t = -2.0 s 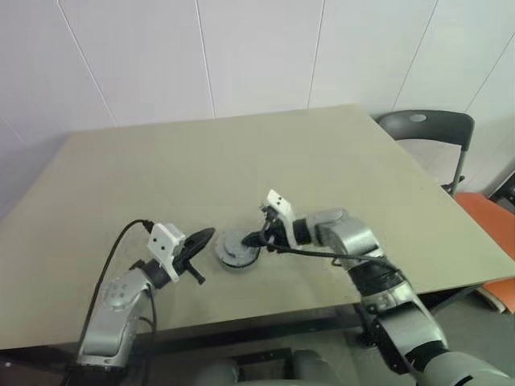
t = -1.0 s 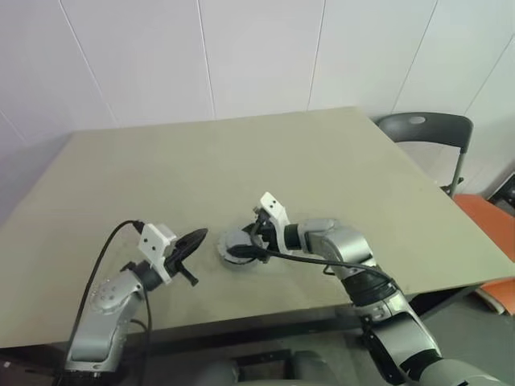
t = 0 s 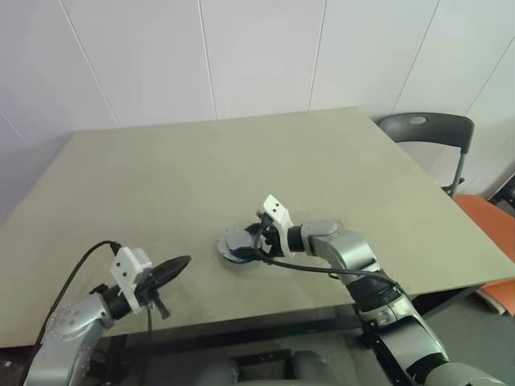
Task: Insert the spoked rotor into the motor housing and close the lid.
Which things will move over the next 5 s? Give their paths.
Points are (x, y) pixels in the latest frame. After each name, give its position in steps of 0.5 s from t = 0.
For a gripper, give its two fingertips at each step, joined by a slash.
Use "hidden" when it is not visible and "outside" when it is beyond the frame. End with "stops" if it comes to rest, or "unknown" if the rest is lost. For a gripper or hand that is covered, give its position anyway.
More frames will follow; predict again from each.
gray round lid: (239, 244) (238, 248) (239, 247) (248, 245) (251, 248) (252, 249) (253, 241) (256, 244) (259, 244) (262, 244) (263, 245)
round motor housing: (238, 253) (238, 253) (238, 253) (248, 252) (251, 253) (252, 253) (253, 251) (256, 250) (259, 249) (262, 249) (263, 250)
left gripper: (190, 256)/(191, 259) (193, 249)/(194, 252) (193, 244)/(194, 246) (194, 241)/(195, 244) (196, 241)/(197, 244) (201, 240)/(202, 243) (202, 241)/(203, 244) (202, 241)/(203, 243) (203, 240)/(203, 243) (203, 240)/(204, 242) (213, 235)/(213, 238)
right gripper: (230, 253)/(245, 229) (227, 255)/(239, 230) (229, 253)/(240, 229) (240, 252)/(249, 229) (244, 255)/(251, 232) (245, 257)/(250, 232) (245, 247)/(252, 224) (249, 251)/(254, 226) (252, 252)/(256, 226) (254, 253)/(257, 227) (257, 253)/(261, 228)

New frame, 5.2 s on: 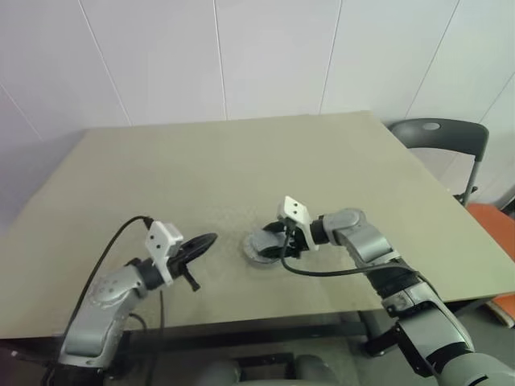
gray round lid: (264, 245) (267, 246) (268, 247) (269, 247) (269, 247) (269, 247) (269, 247) (264, 247) (257, 247) (250, 248) (245, 248)
round motor housing: (264, 250) (267, 251) (269, 252) (269, 252) (269, 252) (269, 252) (269, 252) (264, 252) (257, 252) (250, 253) (245, 252)
left gripper: (216, 233)/(217, 236) (238, 231)/(238, 233) (255, 230)/(256, 233) (264, 233)/(264, 236) (263, 237)/(263, 240) (261, 238)/(261, 241) (259, 239)/(259, 243) (259, 239)/(259, 243) (259, 239)/(259, 242) (260, 238)/(260, 241) (253, 226)/(253, 229)
right gripper: (257, 253)/(262, 228) (259, 255)/(264, 230) (261, 255)/(265, 230) (261, 255)/(265, 230) (261, 256)/(266, 230) (267, 256)/(274, 232) (280, 254)/(288, 236) (277, 252)/(287, 242) (266, 250)/(277, 250) (259, 250)/(269, 254) (259, 250)/(265, 254)

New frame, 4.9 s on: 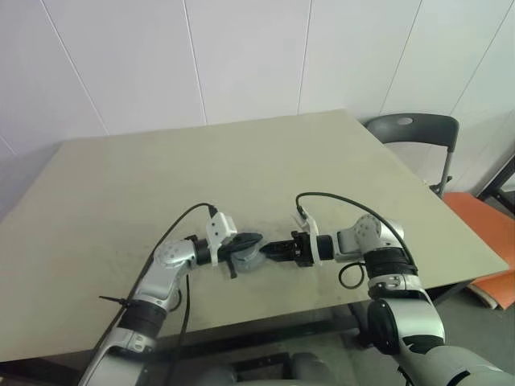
gray round lid: (245, 248) (242, 247) (232, 232) (222, 214) (212, 206) (208, 210) (205, 211) (203, 209) (205, 207) (194, 207) (159, 198)
round motor housing: (245, 253) (242, 252) (232, 237) (222, 218) (212, 210) (208, 214) (205, 216) (203, 213) (205, 211) (194, 211) (159, 202)
left gripper: (262, 235)/(262, 238) (215, 189)/(215, 194) (192, 199)/(193, 204) (182, 200)/(182, 208) (191, 200)/(189, 209) (195, 203)/(191, 216) (201, 203)/(197, 216) (206, 201)/(202, 211) (203, 202)/(200, 211) (191, 202)/(189, 210) (156, 193)/(158, 201)
right gripper: (259, 250)/(266, 254) (257, 248)/(262, 253) (247, 231)/(253, 238) (238, 210)/(243, 219) (228, 202)/(233, 212) (224, 205)/(230, 214) (221, 207)/(227, 216) (220, 206)/(225, 215) (217, 201)/(226, 216) (214, 199)/(227, 216) (214, 207)/(220, 211)

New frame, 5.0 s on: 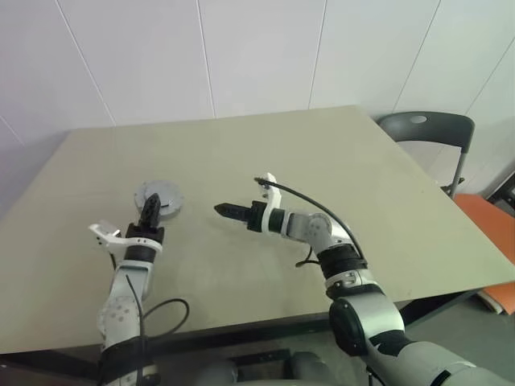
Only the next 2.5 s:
gray round lid: (159, 198) (108, 215) (112, 220) (112, 224) (114, 226) (116, 228)
round motor housing: (159, 202) (109, 219) (112, 224) (113, 228) (114, 230) (116, 232)
left gripper: (156, 193)/(158, 201) (109, 207)/(110, 216) (113, 211)/(114, 221) (121, 208)/(122, 228) (139, 201)/(154, 216) (157, 193)/(185, 205)
right gripper: (214, 207)/(220, 211) (214, 205)/(232, 202) (213, 207)/(231, 202) (216, 211)/(233, 204) (231, 203)/(249, 193) (246, 195)/(265, 181)

